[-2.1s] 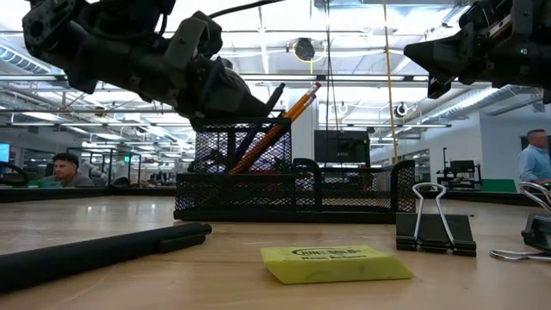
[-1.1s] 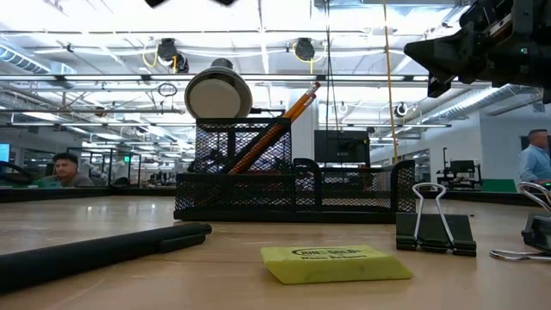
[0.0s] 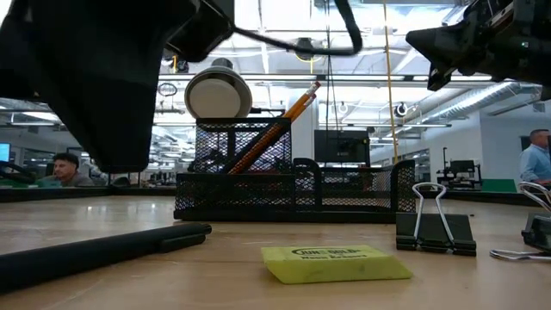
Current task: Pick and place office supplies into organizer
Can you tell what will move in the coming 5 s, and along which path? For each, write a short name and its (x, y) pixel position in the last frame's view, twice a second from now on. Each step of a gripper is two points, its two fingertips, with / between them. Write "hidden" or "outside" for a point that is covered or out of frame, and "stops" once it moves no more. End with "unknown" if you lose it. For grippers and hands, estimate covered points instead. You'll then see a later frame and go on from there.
black pen with clip: (93, 254) (93, 254) (93, 254) (101, 250) (114, 244) (155, 191) (246, 44) (283, 28) (279, 68) (255, 115) (245, 137)
robot's left gripper: (131, 174)/(138, 169) (163, 193)/(203, 173) (136, 270)/(172, 272) outside outside (233, 204)/(234, 205) outside (293, 17)/(294, 16) (295, 37)/(295, 36) (274, 94)/(275, 93) (273, 106)/(274, 105)
robot's right gripper: (409, 38)/(409, 38) (408, 45)/(408, 45) (408, 48)/(407, 48) (408, 48)/(407, 48) (408, 49)/(407, 49) (407, 59)/(407, 59) (407, 59)/(406, 59) (407, 58)/(406, 59) (406, 60)/(406, 60) stops

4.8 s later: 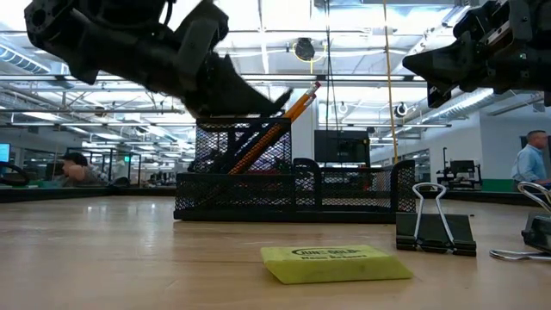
black pen: (238, 157) (238, 157) (238, 157) (238, 157) (238, 157) (239, 157) (243, 156) (247, 156) stops
black pen with clip: (244, 138) (244, 140) (239, 156) (239, 156) (239, 156) (240, 156) (244, 156) (248, 155) stops
black mesh desk organizer: (288, 179) (288, 179) (288, 179) (288, 179) (288, 179) (289, 179) (295, 179) (300, 179) stops
robot's left gripper: (274, 105)/(274, 104) (273, 106)/(274, 104) (272, 107)/(276, 100) (291, 74)/(294, 71) (237, 105)/(237, 105) (224, 130)/(224, 130) (223, 138)/(223, 138) (229, 158)/(229, 158) (226, 147)/(226, 147) (226, 137)/(226, 137) (243, 44)/(243, 43)

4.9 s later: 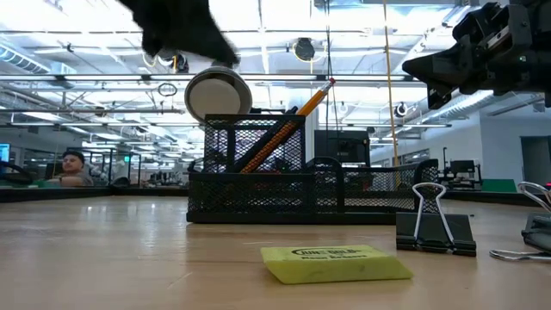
robot's left gripper: (237, 68)/(237, 68) (282, 66)/(282, 66) (320, 45)/(321, 44) (163, 78)/(163, 78) (37, 147)/(37, 147) outside outside outside outside outside outside

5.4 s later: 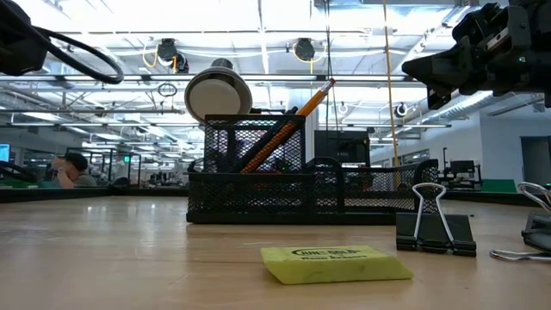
black pen: (250, 156) (250, 156) (250, 156) (250, 156) (250, 156) (250, 156) (250, 156) (250, 156) (242, 155) (233, 153) (228, 153)
black pen with clip: (251, 155) (251, 155) (251, 155) (251, 155) (251, 155) (251, 155) (251, 155) (251, 155) (244, 155) (235, 155) (230, 155)
black mesh desk organizer: (305, 179) (305, 179) (305, 179) (305, 179) (305, 179) (305, 179) (305, 179) (305, 179) (298, 179) (290, 178) (284, 178)
red-handled scissors: hidden hidden hidden (9, 201) (84, 119) (153, 97) (214, 96) (275, 95) (264, 108) (251, 121) (251, 121)
robot's left gripper: outside outside outside (11, 216)/(13, 214) (139, 115)/(140, 114) outside (305, 4)/(306, 3) (307, 52)/(308, 51) (289, 57)/(291, 57) (279, 81)/(282, 81) (280, 79)/(288, 79)

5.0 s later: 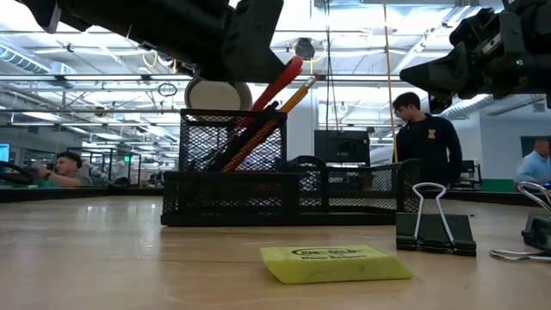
red-handled scissors: (251, 121) (261, 96) (256, 116) (254, 125) stops
robot's left gripper: (280, 79)/(288, 79) (281, 47)/(297, 47) (271, 88)/(284, 90) (269, 37)/(278, 33) (268, 88)/(269, 87) (239, 206)/(239, 206) (224, 221)/(225, 221) (258, 193)/(259, 193) (308, 138)/(311, 136) (290, 174)/(321, 153) (294, 278)/outside

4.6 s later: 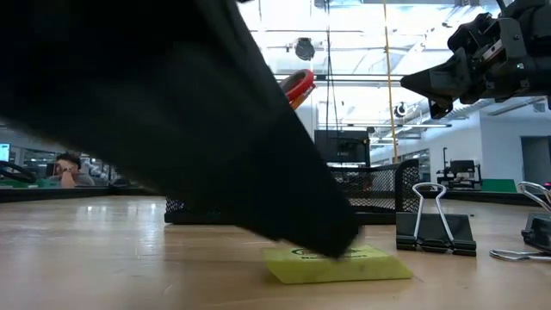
yellow eraser: (335, 264) (329, 262) (328, 259) (316, 259) stops
robot's left gripper: (293, 219)/(333, 218) (291, 283)/outside outside outside (297, 247)/(301, 252) (320, 45)/(335, 37) (277, 17)/(279, 16) outside outside outside outside
robot's right gripper: (404, 84)/(403, 84) (403, 84)/(403, 85) (404, 84)/(403, 85) (403, 84)/(403, 85) (404, 87)/(404, 87) (416, 90)/(410, 94) (481, 8)/(462, 20) (445, 3)/(425, 18) (405, 93)/(383, 107) (442, 101)/(406, 123) (409, 186)/(389, 195)

